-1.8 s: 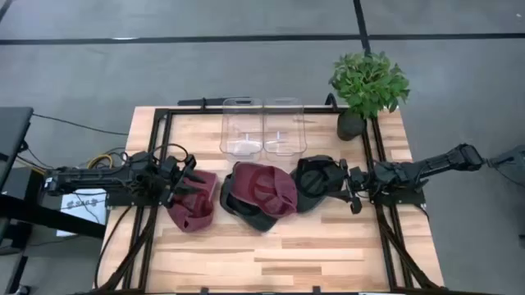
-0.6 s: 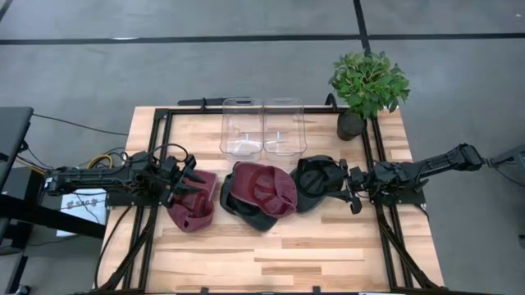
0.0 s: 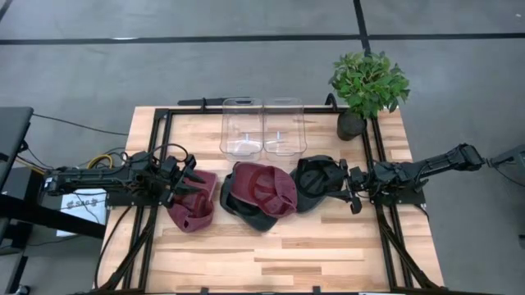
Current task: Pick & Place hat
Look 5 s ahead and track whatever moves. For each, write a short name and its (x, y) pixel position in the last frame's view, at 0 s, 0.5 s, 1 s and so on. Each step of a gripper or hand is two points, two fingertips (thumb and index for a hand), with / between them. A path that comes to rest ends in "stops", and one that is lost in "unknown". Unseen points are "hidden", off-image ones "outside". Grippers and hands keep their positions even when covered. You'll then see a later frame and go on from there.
robot's left gripper: (206, 183)/(202, 190) (206, 183)/(202, 190) (206, 183)/(202, 190) (205, 183)/(202, 189) (195, 171)/(190, 178) (218, 174)/(214, 180) (222, 176)/(219, 182) stops
robot's right gripper: (324, 194)/(322, 185) (324, 192)/(322, 184) (329, 186)/(326, 176) (328, 194)/(324, 185) (321, 212)/(318, 203) (318, 210)/(317, 203) (313, 184)/(315, 178) (315, 208)/(314, 202) (315, 209)/(314, 203) (316, 206)/(315, 200) (316, 206)/(316, 205)

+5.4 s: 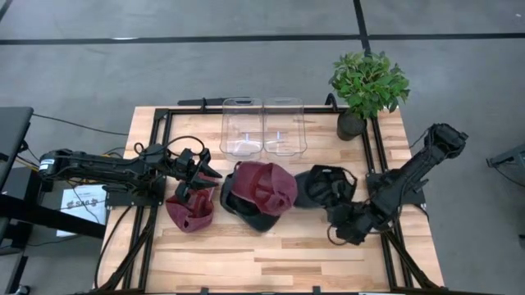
black baseball cap: (323, 187) (326, 174) (308, 175) (292, 176) (285, 175) (281, 176) (276, 178) (276, 181) (276, 182) (277, 180) (270, 169)
robot's left gripper: (222, 178)/(218, 184) (221, 182)/(217, 188) (226, 181)/(223, 188) (233, 181)/(230, 187) (232, 168)/(230, 174) (238, 165)/(237, 169) (250, 171)/(251, 175) (252, 176)/(252, 179) (251, 176)/(251, 176) (251, 175)/(251, 175) (242, 162)/(242, 162)
robot's right gripper: (322, 204)/(322, 204) (326, 192)/(326, 192) (308, 197)/(308, 197) (291, 193)/(291, 193) (280, 195)/(280, 195) (277, 198)/(277, 198) (275, 196)/(275, 196) (274, 199)/(274, 199) (275, 202)/(275, 201) (275, 205)/(275, 201) (279, 203)/(279, 195)

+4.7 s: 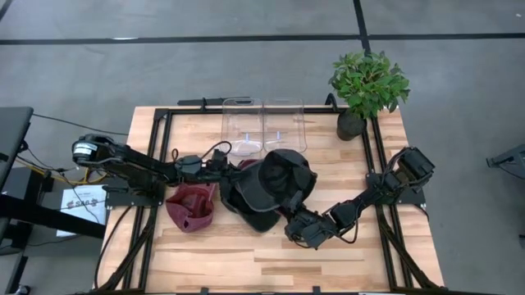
black baseball cap: (277, 179) (265, 162) (253, 151) (246, 150) (244, 153) (245, 153) (245, 152) (243, 152) (241, 152) (239, 148) (237, 144)
robot's left gripper: (250, 171)/(250, 172) (238, 157)/(238, 158) (222, 146)/(222, 146) (215, 158)/(215, 158) (219, 162)/(220, 162) (222, 155)/(223, 155) (222, 155)/(222, 156) (222, 163)/(222, 163) (218, 156)/(218, 157) (215, 152)/(215, 153) (213, 147)/(214, 147)
robot's right gripper: (276, 207)/(275, 200) (279, 201)/(281, 193) (285, 183)/(289, 178) (292, 146)/(292, 146) (316, 100)/(316, 100) (268, 118)/(268, 118) (254, 114)/(254, 114) (262, 103)/(262, 103) (260, 109)/(260, 109) (270, 95)/(270, 95) (262, 101)/(263, 101)

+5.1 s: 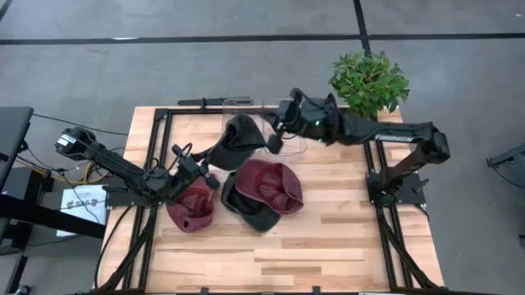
black baseball cap: (236, 143) (248, 157) (250, 166) (251, 171) stops
robot's left gripper: (215, 148)/(216, 149) (223, 159)/(223, 160) (223, 166)/(223, 167) (224, 169)/(224, 170) (224, 169)/(224, 170) (224, 169)/(224, 169) (224, 169)/(224, 170) (224, 169)/(224, 170) (225, 171)/(225, 171) (225, 171)/(225, 171) (225, 166)/(227, 169)
robot's right gripper: (259, 114)/(259, 114) (267, 139)/(268, 135) (272, 144)/(274, 131) (267, 155)/(267, 142) (270, 138)/(273, 128) (278, 146)/(279, 136) (273, 156)/(277, 139) (265, 159)/(268, 143) (264, 154)/(266, 140) (264, 152)/(264, 149) (263, 156)/(263, 156)

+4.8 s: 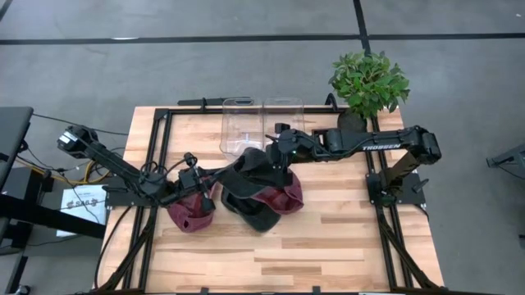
black baseball cap: (252, 172) (252, 168) (262, 162) (280, 144) (291, 125) (294, 117) (293, 117) (293, 116) (291, 116) (292, 115) (293, 112)
robot's left gripper: (225, 169)/(226, 170) (225, 160)/(228, 167) (224, 156)/(228, 164) (224, 153)/(229, 160) (224, 153)/(228, 160) (224, 153)/(229, 161) (225, 155)/(229, 163) (225, 155)/(229, 163) (225, 155)/(230, 163) (225, 155)/(230, 163) (225, 148)/(229, 156)
robot's right gripper: (263, 156)/(263, 156) (263, 155)/(263, 155) (270, 147)/(270, 147) (285, 128)/(285, 128) (294, 107)/(294, 107) (295, 103)/(295, 103) (290, 106)/(290, 106) stops

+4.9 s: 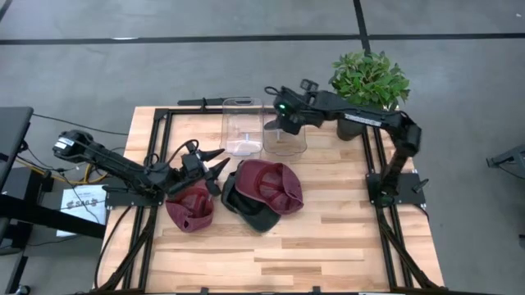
black baseball cap: (294, 113) (293, 107) (291, 101) (293, 96) (296, 101) (296, 106) (296, 111) (295, 115) (293, 112) (294, 106) (293, 103)
human hand: outside outside outside (308, 291)/(315, 270) (316, 293)/(324, 280) outside outside (323, 293)/(332, 284) (314, 291)/(324, 275) (311, 289)/(320, 269) (310, 289)/(318, 269)
robot's left gripper: (225, 150)/(230, 158) (197, 127)/(205, 132) (187, 121)/(195, 126) (191, 123)/(199, 128) stops
robot's right gripper: (294, 103)/(294, 103) (280, 99)/(280, 99) (292, 92)/(292, 92) (287, 85)/(287, 85) (292, 93)/(292, 93) (295, 103)/(295, 103) (291, 108)/(291, 108) (300, 99)/(300, 99) (294, 96)/(294, 96) (294, 88)/(294, 87) (292, 86)/(293, 85)

